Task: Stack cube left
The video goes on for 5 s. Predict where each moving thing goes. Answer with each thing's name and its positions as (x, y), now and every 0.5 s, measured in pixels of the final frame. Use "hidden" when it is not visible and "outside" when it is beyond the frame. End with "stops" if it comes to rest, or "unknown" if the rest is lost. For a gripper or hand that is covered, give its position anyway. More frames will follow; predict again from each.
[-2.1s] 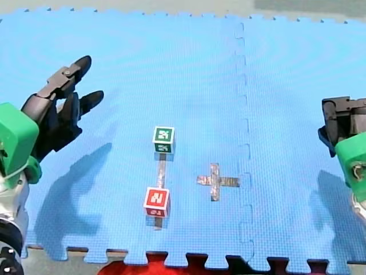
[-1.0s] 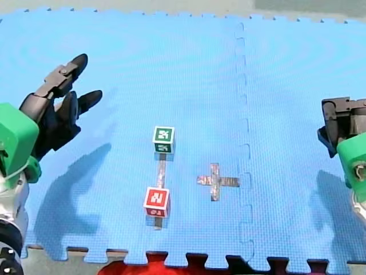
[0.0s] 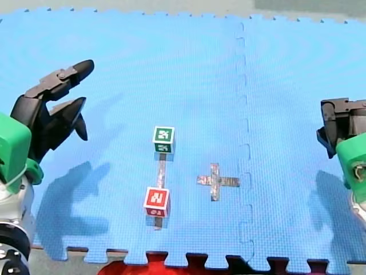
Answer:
robot's left hand: (84, 119) (95, 132) (92, 146) (93, 153) (98, 161) (107, 184) (116, 192) (123, 192) (117, 203) (120, 199) (132, 202)

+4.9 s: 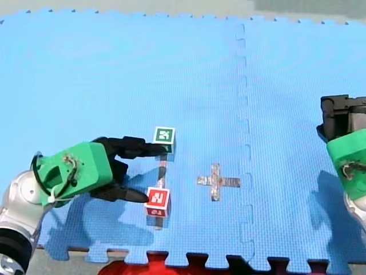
red marker cube: (157, 202) (157, 202) (157, 202) (157, 204) (157, 204) (157, 203) (157, 203) (156, 205) (154, 214) stops
robot's left hand: (130, 201) (136, 208) (120, 215) (129, 210) (140, 202) (143, 204) (136, 205) (129, 210) (135, 204) (149, 191) (145, 192)
robot's right hand: (311, 119) (311, 118) (312, 117) (310, 118) (309, 118) (314, 114) (315, 113) (316, 113) (319, 110) (317, 110) (316, 109)

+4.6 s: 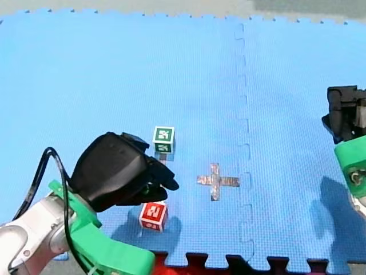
red marker cube: (153, 217) (153, 217) (153, 217) (153, 216) (154, 215) (154, 215) (155, 215) (155, 213) (155, 206) (155, 202) (157, 196)
robot's left hand: (150, 189) (144, 197) (143, 205) (140, 215) (139, 220) (133, 222) (135, 219) (136, 212) (135, 209) (135, 208) (135, 199)
robot's right hand: (317, 110) (316, 110) (315, 110) (317, 109) (320, 107) (322, 107) (323, 106) (325, 105) (327, 100) (329, 98) (330, 99)

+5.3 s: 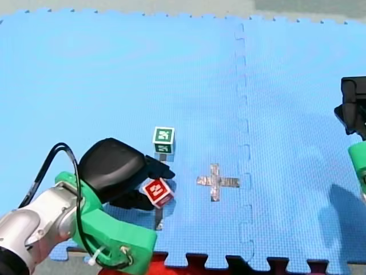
red marker cube: (158, 192) (168, 182) (177, 166) (194, 146) (206, 133) (211, 137) (211, 145) (212, 154) (212, 162) (211, 167) (214, 163)
robot's left hand: (138, 196) (145, 188) (154, 173) (170, 152) (185, 143) (191, 147) (194, 156) (191, 162) (191, 169) (186, 175) (193, 166)
robot's right hand: (329, 100) (326, 105) (321, 108) (316, 109) (312, 106) (310, 105) (310, 104) (310, 103) (310, 103) (308, 103) (304, 103)

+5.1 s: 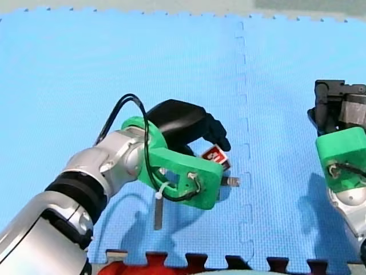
red marker cube: (216, 160) (213, 164) (208, 171) (210, 172) (212, 172) (213, 171) (211, 170) stops
robot's left hand: (195, 165) (193, 167) (191, 172) (198, 175) (202, 174) (211, 165) (215, 165) (217, 165) (204, 144) (212, 122) (163, 94)
robot's right hand: (304, 103) (299, 100) (297, 97) (296, 97) (296, 98) (295, 98) (295, 98) (297, 98) (301, 100) (300, 101) (306, 103)

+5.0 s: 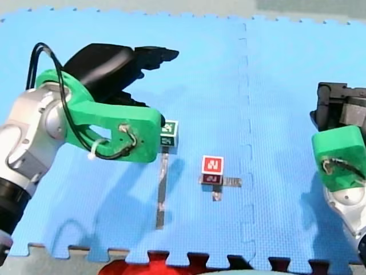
robot's left hand: (163, 94) (147, 112) (133, 125) (128, 124) (138, 123) (149, 139) (148, 142) (146, 141) (143, 145) (142, 148) (146, 152)
robot's right hand: (306, 103) (306, 104) (306, 107) (309, 107) (309, 108) (310, 109) (312, 110) (313, 111) (314, 111) stops

